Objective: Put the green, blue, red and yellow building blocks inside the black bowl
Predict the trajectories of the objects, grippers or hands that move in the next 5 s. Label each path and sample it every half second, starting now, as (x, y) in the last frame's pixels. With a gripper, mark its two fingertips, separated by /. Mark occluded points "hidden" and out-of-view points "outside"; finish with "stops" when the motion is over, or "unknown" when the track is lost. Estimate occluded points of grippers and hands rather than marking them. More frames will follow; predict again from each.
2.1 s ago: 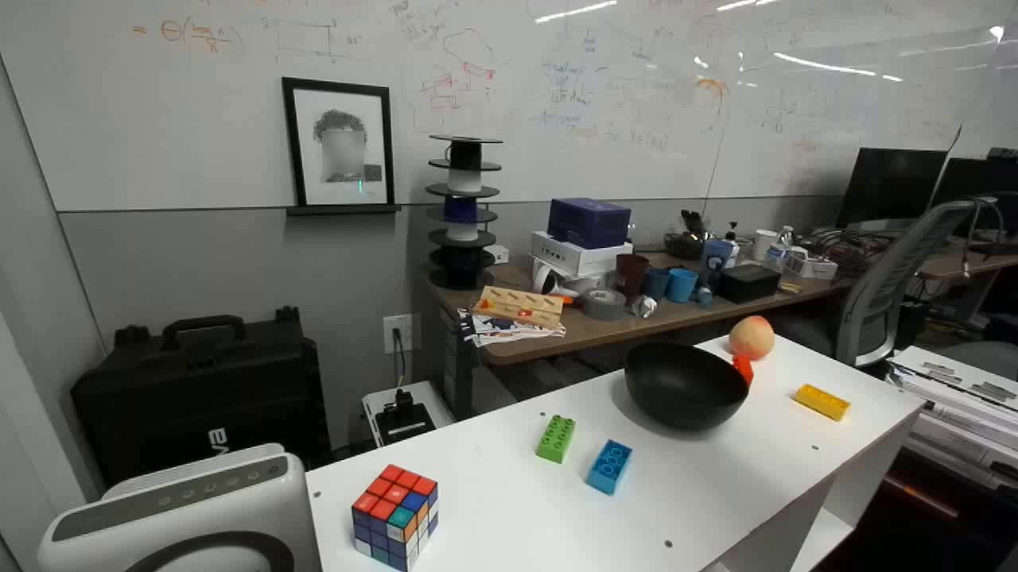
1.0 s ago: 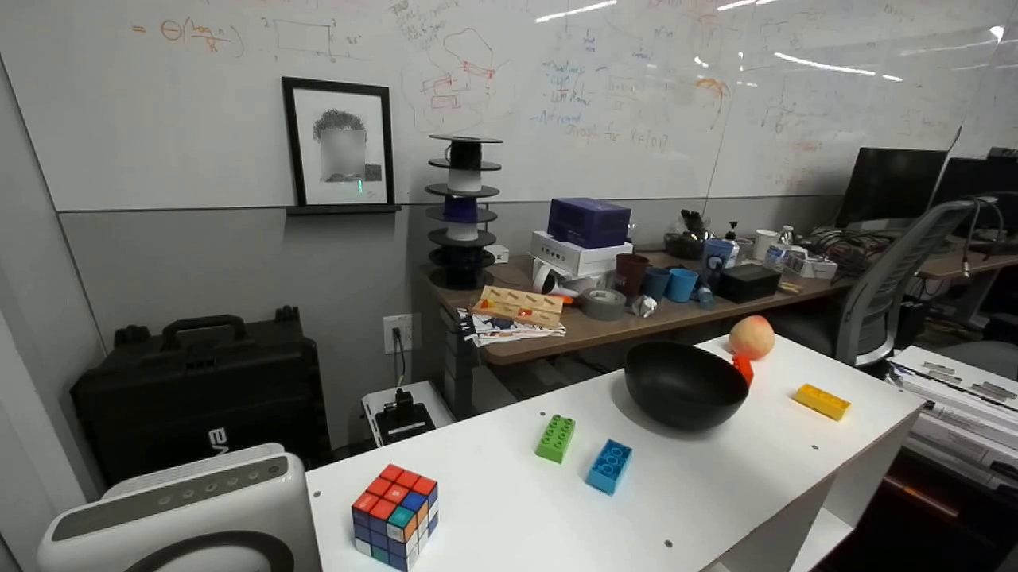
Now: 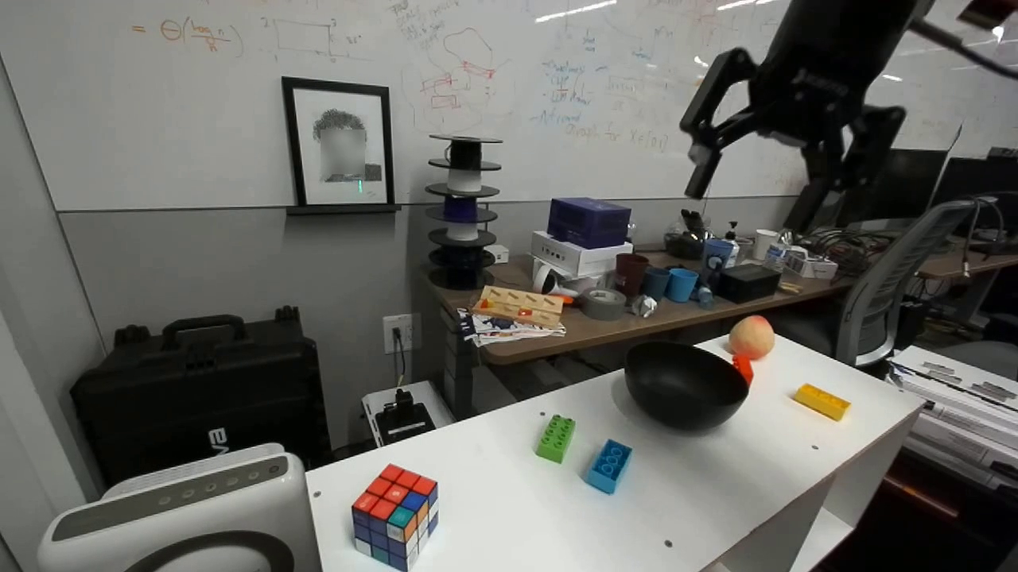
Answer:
green building block: (555, 439) (555, 439) (555, 439) (555, 439) (555, 439) (555, 439) (555, 439) (555, 439) (557, 440) (586, 404) (619, 363)
gripper: (791, 228)/(698, 198) (676, 304)/(600, 275) (609, 356)/(544, 327) (598, 402)/(532, 379) (610, 417)/(545, 399) (588, 422)/(526, 403) (582, 438)/(518, 422) (581, 447)/(528, 435) (572, 451)/(547, 446) (552, 402)/(525, 397) (606, 300)/(581, 295)

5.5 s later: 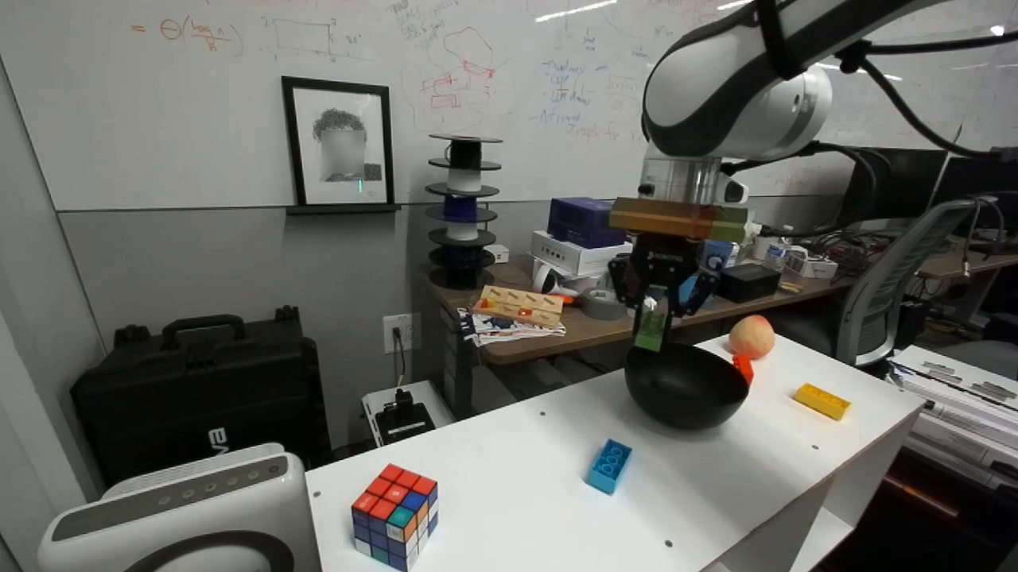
green building block: (651, 324) (671, 346) (685, 380) (694, 404) (694, 404) (694, 404) hidden hidden hidden (694, 404) (694, 404)
blue building block: (609, 466) (609, 466) (609, 466) (609, 466) (609, 466) (609, 466) (609, 466) (609, 466) (609, 466) (609, 466) (589, 434)
gripper: (665, 340)/(640, 335) (684, 360)/(659, 356) (705, 348)/(650, 341) (647, 335)/(578, 321) (639, 367)/(572, 345) (656, 413)/(584, 389) (672, 439)/(598, 418) (665, 449)/(592, 428) (659, 470)/(588, 451) (631, 468)/(595, 457) (611, 458)/(584, 452)

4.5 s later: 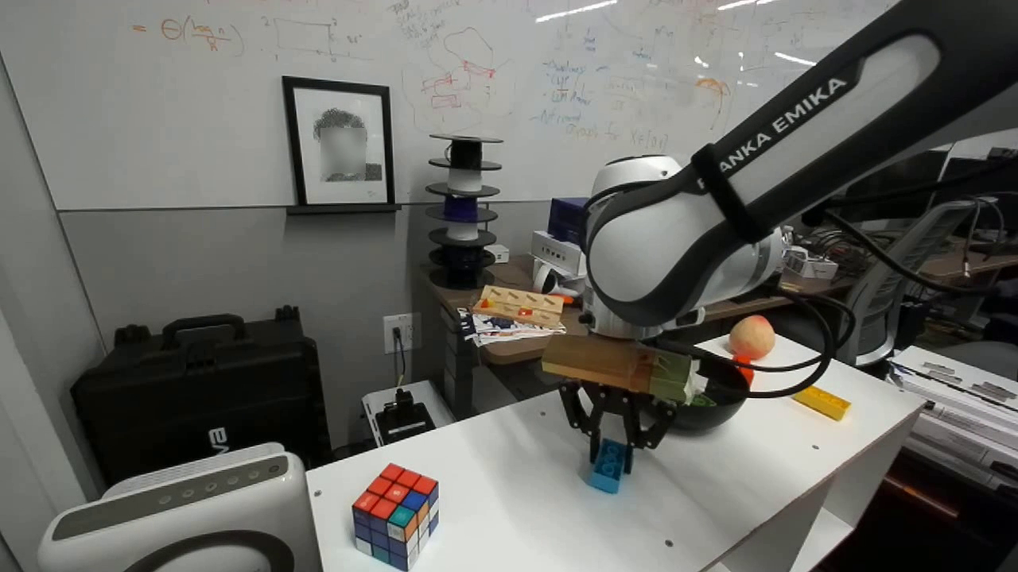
blue building block: (609, 466) (588, 432) (621, 394) (682, 354) (699, 351) (676, 381) (668, 391) stops
gripper: (630, 469)/(596, 459) (608, 454)/(581, 447) (623, 359)/(597, 350) (710, 346)/(685, 336) (737, 336)/(695, 318) (741, 300)/(682, 273) (743, 310)/(683, 283) (784, 316)/(722, 294) (815, 349)/(755, 329) (777, 368)/(722, 350) (742, 375)/(703, 365)

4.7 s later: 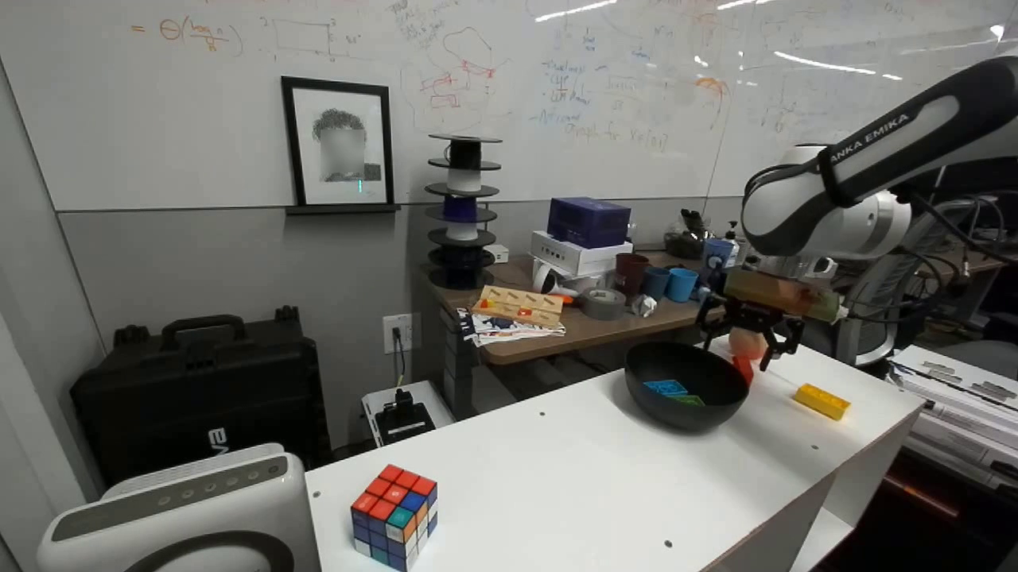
red building block: (741, 369) (741, 369) (741, 368) (743, 364) (743, 361) (743, 361) (743, 361) (743, 361) (743, 361) (746, 364) (719, 328)
gripper: (762, 369)/(708, 353) (736, 381)/(711, 375) (741, 381)/(732, 379) (733, 369)/(723, 367) (707, 330)/(694, 327) (751, 336)/(708, 320) (787, 347)/(739, 326) (771, 364)/(733, 342) (765, 378)/(729, 356) (750, 374)/(734, 364) (739, 370)/(729, 363)

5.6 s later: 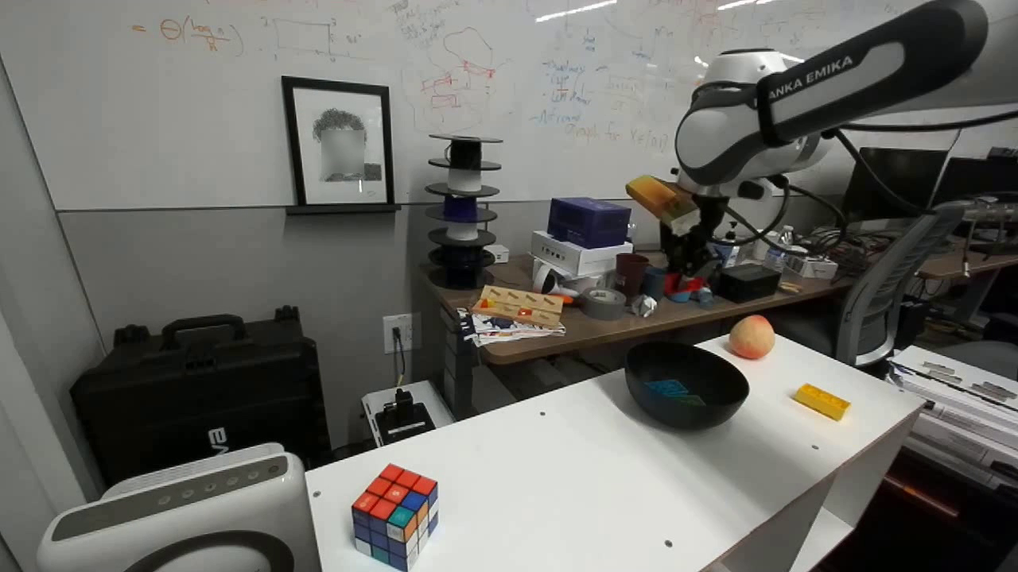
red building block: (684, 283) (655, 299) (656, 339) (664, 378) stops
gripper: (682, 290)/(673, 282) (649, 302)/(637, 295) (679, 340)/(663, 334) (704, 353)/(659, 341) (729, 337)/(684, 316) (778, 350)/(744, 326) (842, 372)/(819, 347) (841, 358)/(818, 331) (837, 361)/(824, 337) (833, 382)/(841, 363) (812, 404)/(828, 388)

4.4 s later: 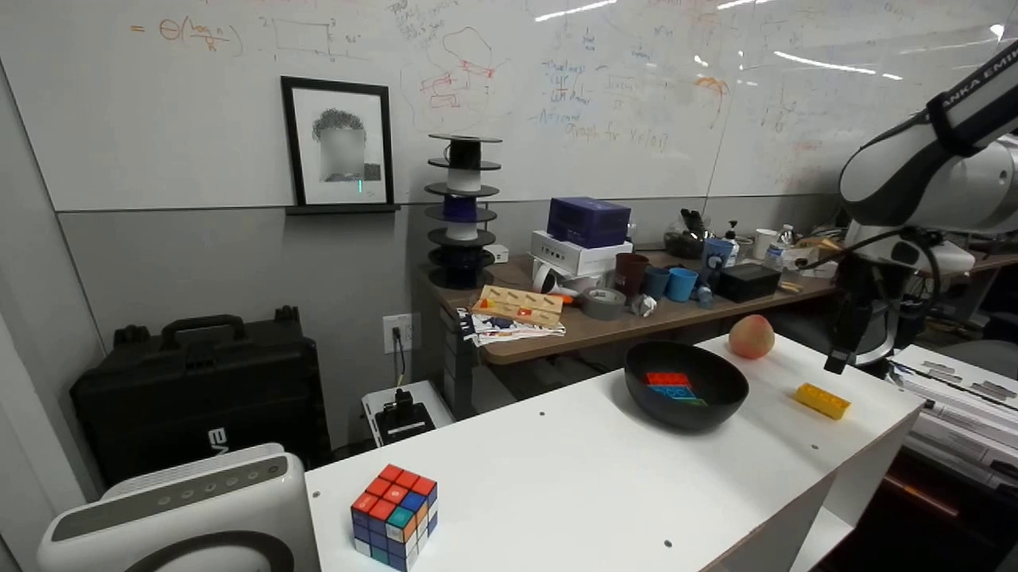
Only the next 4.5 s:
yellow building block: (822, 400) (822, 400) (822, 400) (827, 400) (816, 381) (762, 351) (716, 345) (699, 373) (698, 391) (698, 391)
gripper: (835, 374)/(839, 355) (816, 403)/(832, 386) (806, 408)/(819, 397) (814, 406)/(820, 400) (802, 387)/(807, 380) (748, 341)/(753, 334) (699, 355)/(702, 347) (682, 361)/(684, 346) (691, 328)/(702, 307) (739, 271)/(751, 261)

